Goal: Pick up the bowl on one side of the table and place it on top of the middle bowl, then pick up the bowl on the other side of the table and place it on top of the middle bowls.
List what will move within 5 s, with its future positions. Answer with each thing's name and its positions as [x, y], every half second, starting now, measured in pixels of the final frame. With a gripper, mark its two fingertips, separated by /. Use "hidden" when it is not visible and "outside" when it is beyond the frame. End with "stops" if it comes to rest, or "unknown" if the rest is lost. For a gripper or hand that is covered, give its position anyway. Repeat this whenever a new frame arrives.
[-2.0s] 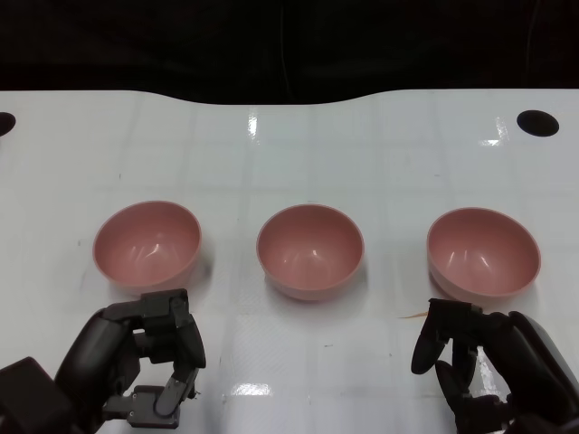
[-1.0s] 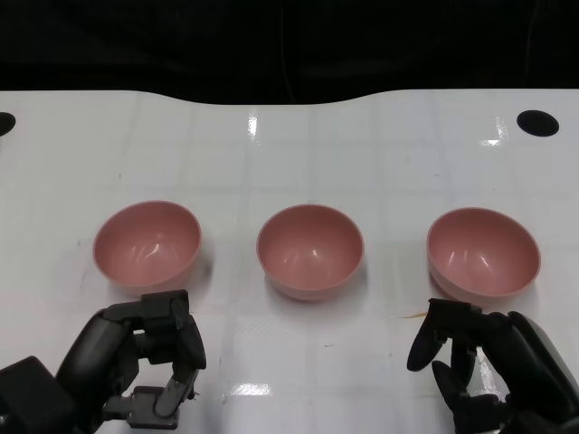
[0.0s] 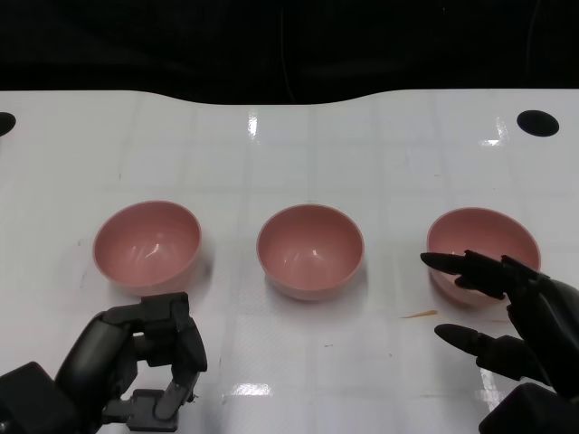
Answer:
pink bowl: [483, 257] [483, 257] [483, 257] [483, 257] [484, 254] [488, 248] [480, 236] [453, 218] [423, 208] [380, 195] [348, 195]
left gripper: [191, 364]/[204, 370] [193, 363]/[205, 368] [196, 359]/[209, 363] [195, 358]/[208, 363] [195, 358]/[208, 363] [195, 358]/[208, 363] [196, 358]/[209, 362] [197, 357]/[210, 362] [198, 357]/[211, 362] [199, 355]/[212, 360] [204, 359]/[217, 363]
right gripper: [435, 329]/[421, 257] [453, 319]/[441, 224] [465, 326]/[447, 237] [468, 330]/[448, 248] [471, 318]/[456, 251] [467, 305]/[460, 263] [459, 292]/[460, 262] [439, 277]/[443, 242] [417, 269]/[420, 231] [375, 256]/[377, 215] [346, 259]/[344, 222]

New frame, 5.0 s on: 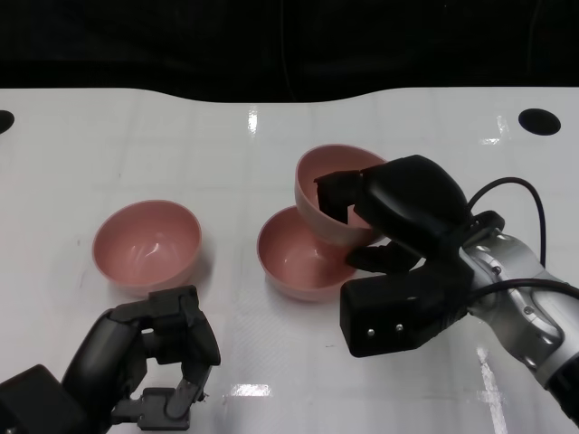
pink bowl: [348, 195] [328, 204] [319, 219] [309, 229] [302, 234] [300, 239] [300, 239] stops
left gripper: [204, 359]/[217, 363] [204, 360]/[217, 364] [208, 361]/[222, 366] [212, 361]/[225, 367] [213, 362]/[227, 367] [213, 362]/[227, 367] [214, 362]/[228, 368] [208, 361]/[222, 366] [198, 358]/[211, 363] [196, 352]/[209, 356] [194, 348]/[205, 354]
right gripper: [346, 259]/[344, 222] [327, 265]/[322, 229] [321, 275]/[313, 240] [318, 281]/[301, 242] [314, 283]/[285, 239] [313, 287]/[281, 243] [323, 292]/[288, 249] [335, 290]/[298, 228] [354, 304]/[318, 210] [383, 347]/[351, 259] [399, 345]/[371, 316]

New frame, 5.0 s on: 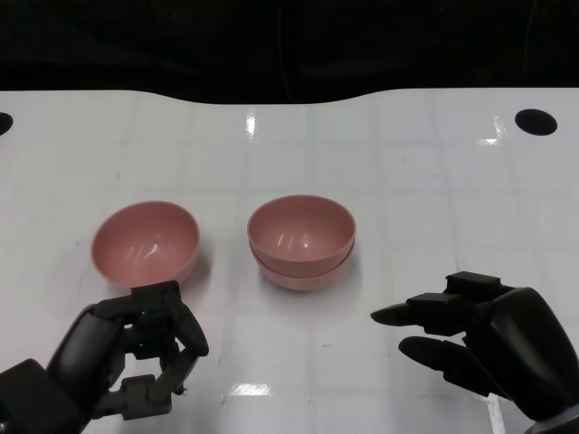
pink bowl: [147, 249] [147, 249] [147, 249] [147, 249] [147, 249] [141, 248] [134, 247] [134, 241] [141, 214] [173, 182] [220, 161]
left gripper: [194, 348]/[205, 354] [179, 322]/[194, 326] [175, 299]/[197, 250] [160, 286]/[189, 214] [159, 299]/[186, 228] [153, 300]/[173, 248] [147, 301]/[159, 269] [151, 294]/[165, 257] [159, 270]/[171, 231] [186, 241]/[198, 199] [223, 222]/[236, 177]
right gripper: [399, 345]/[371, 316] [422, 337]/[396, 356] [437, 338]/[421, 355] [439, 339]/[423, 355] [440, 336]/[424, 353] [439, 336]/[424, 353] [439, 336]/[423, 353] [439, 336]/[423, 353] [438, 337]/[422, 353] [438, 339]/[422, 354] [439, 342]/[423, 357]

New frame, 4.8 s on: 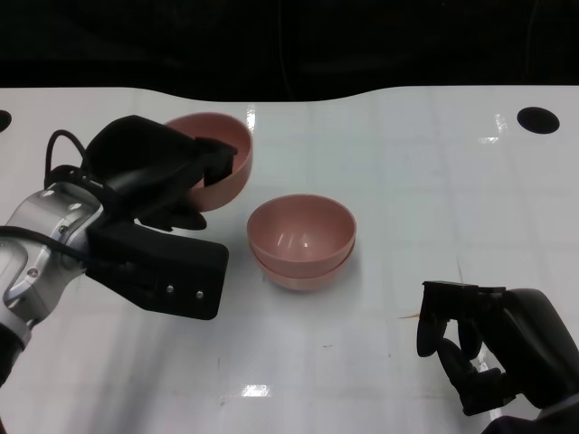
pink bowl: [199, 163] [251, 158] [279, 176] [300, 199] [304, 210] [306, 220] [306, 227] stops
left gripper: [206, 223]/[220, 179] [249, 220]/[261, 175] [267, 229]/[286, 191] [279, 242]/[306, 213] [282, 250]/[311, 221] [284, 254]/[325, 217] [287, 263]/[339, 212] [284, 295]/[337, 225] [286, 302]/[338, 218] [274, 286]/[320, 217] [249, 265]/[288, 226]

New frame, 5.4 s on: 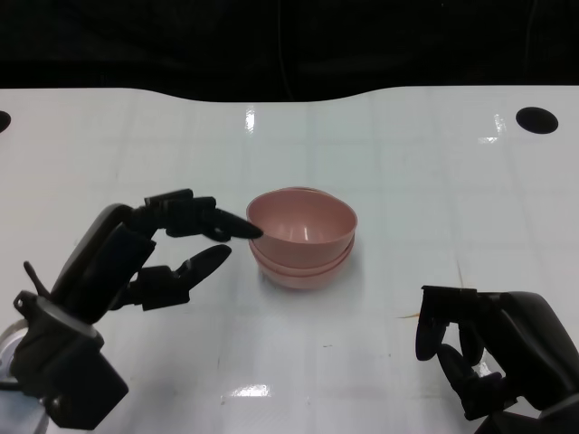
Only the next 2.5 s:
left gripper: [230, 249]/[262, 234] [211, 285]/[234, 281] [197, 316]/[211, 320] [201, 324]/[208, 324] [198, 324]/[203, 325] [199, 316]/[204, 317]
right gripper: [440, 345]/[422, 359] [439, 345]/[421, 359] [439, 348]/[421, 362] [441, 357]/[423, 371] [440, 358]/[422, 371] [440, 350]/[422, 363]

